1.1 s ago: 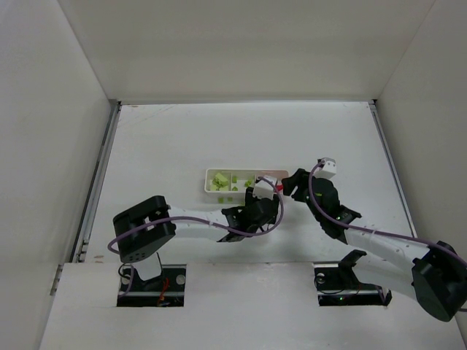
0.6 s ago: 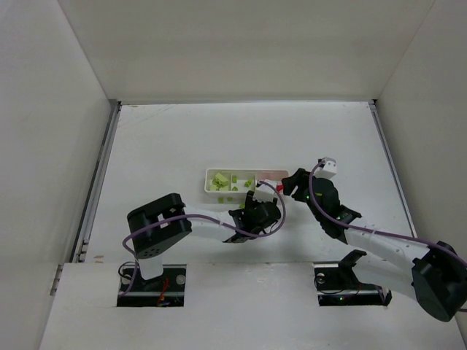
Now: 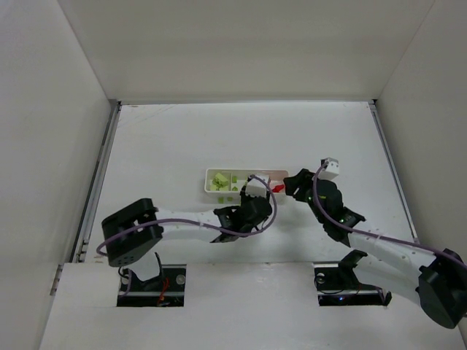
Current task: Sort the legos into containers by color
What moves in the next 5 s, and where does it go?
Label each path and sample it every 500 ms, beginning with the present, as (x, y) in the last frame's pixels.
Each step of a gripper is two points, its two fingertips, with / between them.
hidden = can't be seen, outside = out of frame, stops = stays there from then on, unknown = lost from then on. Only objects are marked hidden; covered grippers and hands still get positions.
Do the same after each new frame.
small green lego: hidden (242, 206) (242, 206) hidden hidden hidden hidden hidden (247, 183) hidden hidden
robot's left gripper: (256, 199)/(265, 202) (216, 172)/(225, 171) (214, 178)/(222, 176) (209, 181)/(221, 179) (211, 184)/(220, 183) (210, 203)/(220, 202) (214, 203)/(224, 203) (217, 200)/(224, 200) (219, 195)/(223, 195) (206, 198)/(211, 198) (204, 200)/(208, 199)
robot's right gripper: (284, 179)/(296, 181) (258, 201)/(266, 201) (239, 208)/(254, 205) (236, 206)/(248, 204) (238, 205)/(244, 204) (241, 194)/(246, 193) (240, 182)/(254, 180) (242, 200)/(250, 198) (240, 209)/(248, 208) (226, 202)/(237, 200) (225, 198)/(231, 197)

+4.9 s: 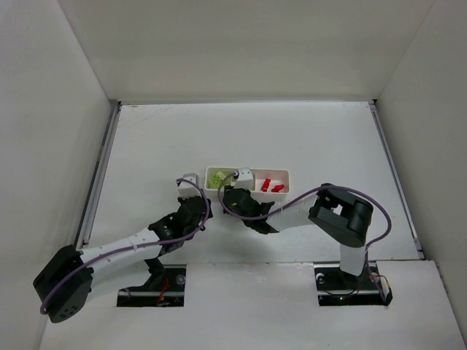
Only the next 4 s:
robot's left gripper: (205, 200)/(209, 199) (202, 198)/(206, 198) (212, 185)/(217, 185) (240, 179)/(246, 179) (225, 170)/(237, 169) (178, 184)/(197, 178) (165, 193)/(189, 182) (158, 201)/(182, 188) (158, 204)/(182, 190)
robot's right gripper: (224, 199)/(233, 198) (227, 198)/(230, 198) (244, 200)/(247, 200) (273, 193)/(276, 193) (264, 190)/(267, 190) (237, 178)/(246, 177) (257, 168)/(272, 168) (306, 171)/(330, 180) (329, 171)/(349, 188)

